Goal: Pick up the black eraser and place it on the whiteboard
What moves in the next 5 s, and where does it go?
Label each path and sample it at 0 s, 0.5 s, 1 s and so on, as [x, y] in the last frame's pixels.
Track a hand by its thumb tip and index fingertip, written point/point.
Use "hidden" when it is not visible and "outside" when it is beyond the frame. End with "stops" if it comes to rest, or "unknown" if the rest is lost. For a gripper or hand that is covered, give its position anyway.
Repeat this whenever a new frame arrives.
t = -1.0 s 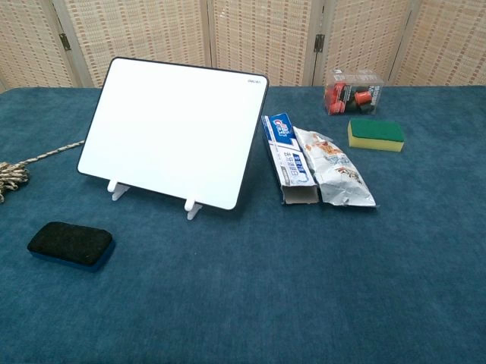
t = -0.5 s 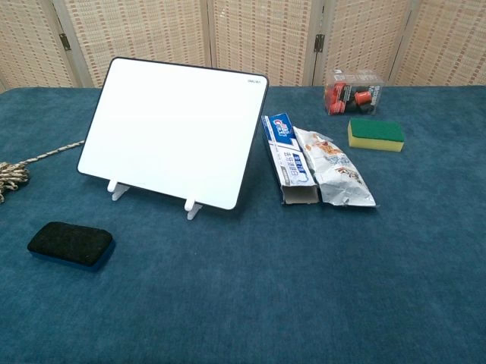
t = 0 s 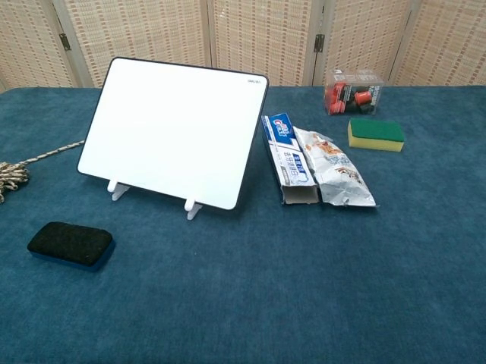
black and blue eraser: [71, 246] [71, 246] [71, 246] [71, 246] [65, 239] [61, 202] [88, 133] [132, 95] [155, 104] [162, 110] [163, 110]
five-fingered robot hand: outside [15, 269]/[52, 216] [57, 260]/[88, 213] [65, 263]/[90, 222] [61, 254]/[77, 220] [59, 218]/[71, 183] [88, 149]/[93, 113] [133, 112]/[136, 76] [156, 119]/[160, 86] [160, 124]/[169, 78] [146, 139]/[158, 74]

